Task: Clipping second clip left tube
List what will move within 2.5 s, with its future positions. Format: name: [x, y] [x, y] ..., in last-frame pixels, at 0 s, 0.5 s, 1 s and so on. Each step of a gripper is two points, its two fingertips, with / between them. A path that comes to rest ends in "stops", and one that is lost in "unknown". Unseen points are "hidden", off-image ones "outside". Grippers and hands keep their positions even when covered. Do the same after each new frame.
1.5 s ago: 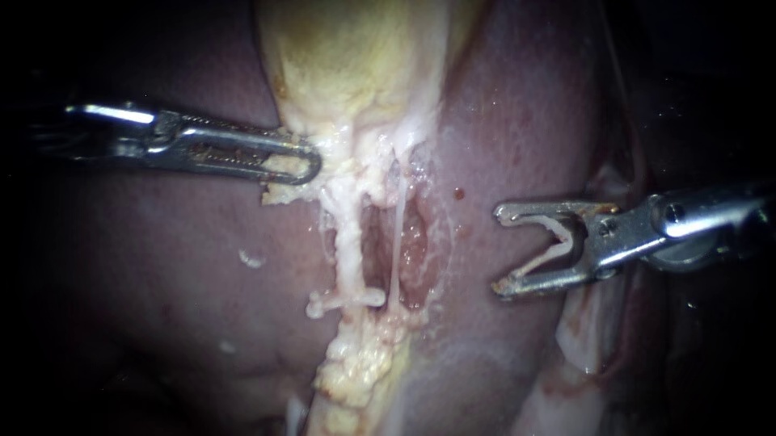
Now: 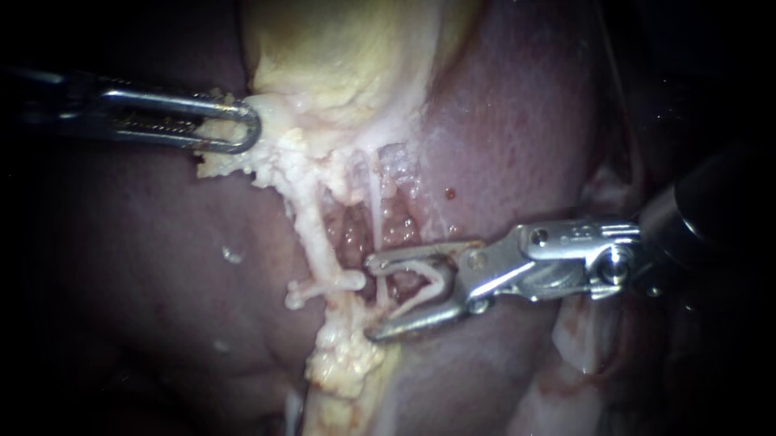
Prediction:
white surgical clip: [412, 293] [391, 286] [369, 279] [335, 294] [323, 322] [332, 339]
closed white surgical clip: [325, 288] [324, 289] [323, 289] [314, 295] [316, 313] [326, 335]
right gripper: [369, 263]/[367, 335] [345, 259]/[348, 329] [322, 255]/[329, 322] [288, 271]/[298, 336] [272, 300]/[289, 366] [281, 322]/[293, 380]

